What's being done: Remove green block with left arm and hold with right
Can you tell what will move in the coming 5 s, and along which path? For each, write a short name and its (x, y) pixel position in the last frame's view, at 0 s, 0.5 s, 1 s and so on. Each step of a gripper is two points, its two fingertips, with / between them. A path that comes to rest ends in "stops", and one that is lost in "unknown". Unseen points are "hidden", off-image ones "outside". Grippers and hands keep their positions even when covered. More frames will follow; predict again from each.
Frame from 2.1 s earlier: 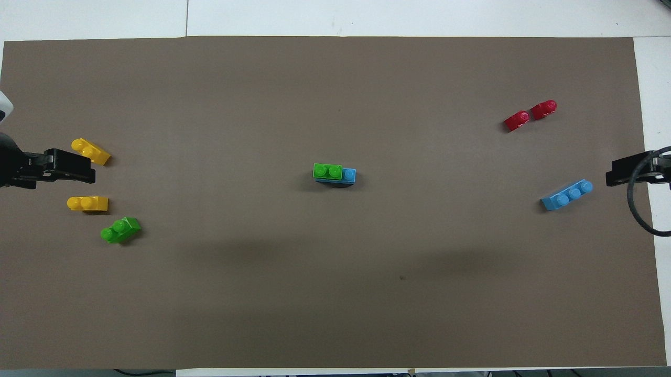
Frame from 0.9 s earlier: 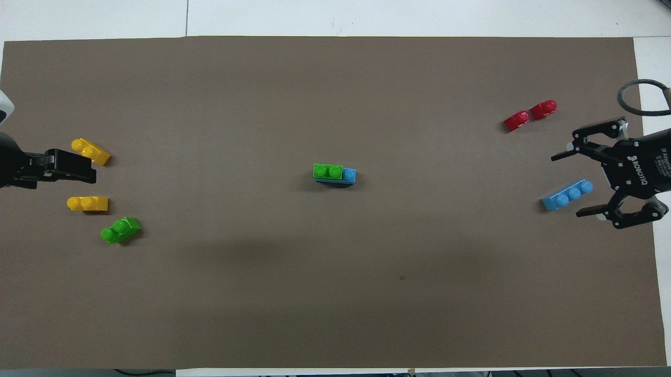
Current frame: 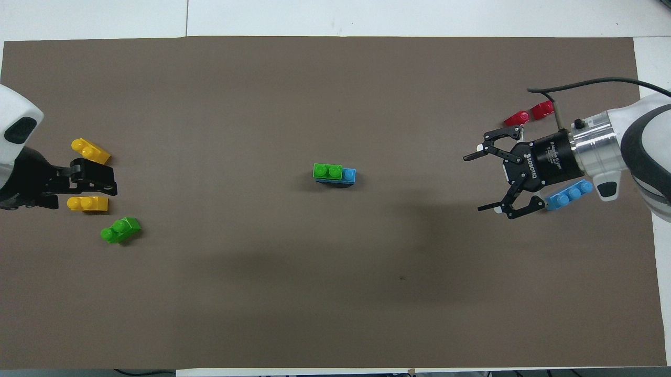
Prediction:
robot's left gripper: (109, 188)/(53, 200) (196, 172)/(158, 214) (237, 159)/(230, 213) (275, 161)/(271, 207) (293, 156)/(292, 198) (305, 145)/(308, 185) (306, 135)/(311, 174) (306, 131)/(313, 170) (307, 133)/(315, 172) (307, 143)/(314, 181) (306, 146)/(313, 184)
robot's right gripper: (479, 206)/(466, 161) (443, 199)/(432, 155) (412, 194)/(404, 153) (385, 184)/(379, 145) (366, 171)/(362, 132) (347, 184)/(342, 147) (350, 194)/(346, 158) (351, 193)/(348, 157) (346, 193)/(344, 157) (345, 191)/(343, 161) (343, 182)/(342, 169)

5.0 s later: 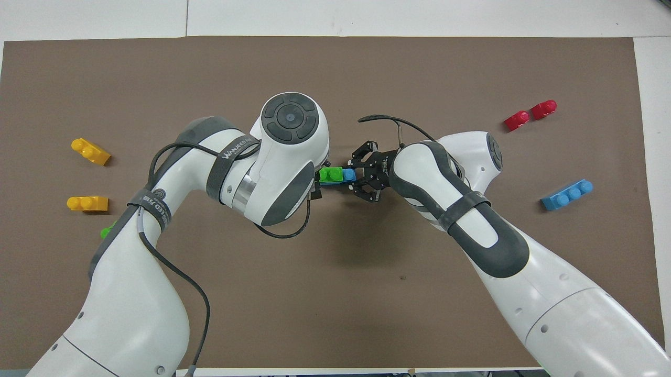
green block: (329, 175) (330, 174) hidden hidden hidden hidden (291, 156) (252, 157) (188, 154) (158, 159) (142, 162)
long blue block: (337, 176) (338, 176) (338, 176) (337, 176) (335, 174) (334, 173) (334, 173) (335, 172) (348, 165) (432, 143) (482, 156)
robot's left gripper: (306, 146)/(314, 184) (314, 152)/(322, 190) (324, 162)/(332, 199) (324, 166)/(330, 190) (323, 166)/(325, 180) (318, 158)/(321, 173) (293, 151)/(296, 167) (232, 146)/(231, 163) (183, 144)/(179, 159) (152, 150)/(147, 165) (135, 153)/(129, 167)
robot's right gripper: (343, 182)/(342, 169) (344, 181)/(343, 168) (343, 182)/(342, 169) (343, 182)/(342, 169) (341, 182)/(340, 168) (340, 177)/(339, 163) (342, 178)/(342, 165) (343, 179)/(342, 165) (354, 170)/(354, 157) (455, 152)/(452, 137) (491, 163)/(487, 149)

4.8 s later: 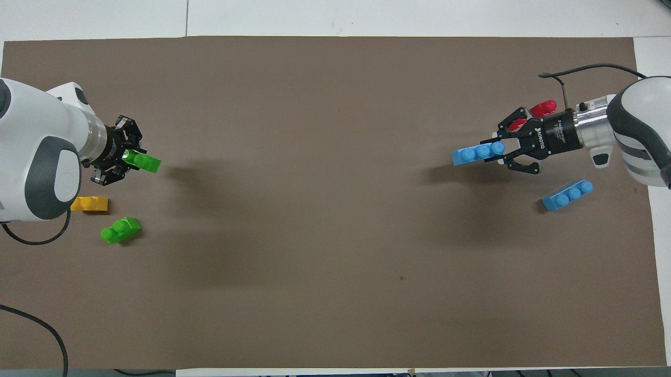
long blue block: (478, 153) (487, 159) (495, 164) (495, 166) (495, 168) (502, 169) stops
robot's left gripper: (140, 151)/(134, 165) (133, 153)/(127, 166) (141, 153)/(136, 166) (144, 153)/(139, 166) (147, 149)/(137, 172) (142, 143)/(127, 177) (123, 137)/(105, 174) (107, 129)/(86, 170) (96, 117)/(68, 159) (110, 123)/(67, 151) (99, 139)/(45, 155)
robot's right gripper: (486, 159)/(483, 145) (496, 166)/(492, 153) (501, 168)/(496, 154) (501, 168)/(497, 155) (502, 170)/(497, 157) (508, 172)/(504, 159) (512, 175)/(508, 162) (511, 174)/(506, 162) (514, 182)/(502, 150) (524, 183)/(509, 149) (551, 176)/(534, 139)

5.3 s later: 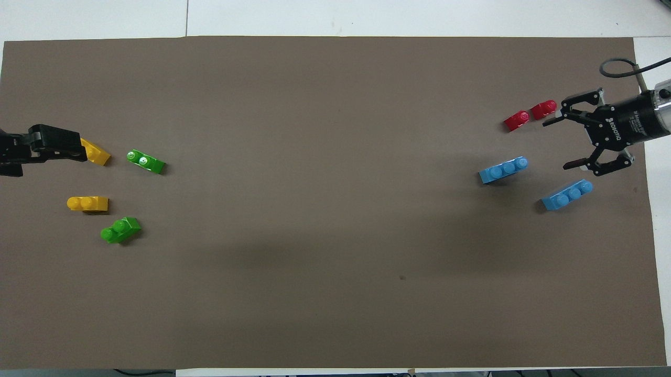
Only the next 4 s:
robot's right gripper: (564, 165)/(545, 125) (554, 156)/(520, 126) (575, 150)/(527, 133) (601, 154)/(545, 148) (609, 152)/(552, 149) (617, 142)/(560, 139) (619, 161)/(561, 157) (626, 175)/(567, 173) (632, 174)/(574, 175)

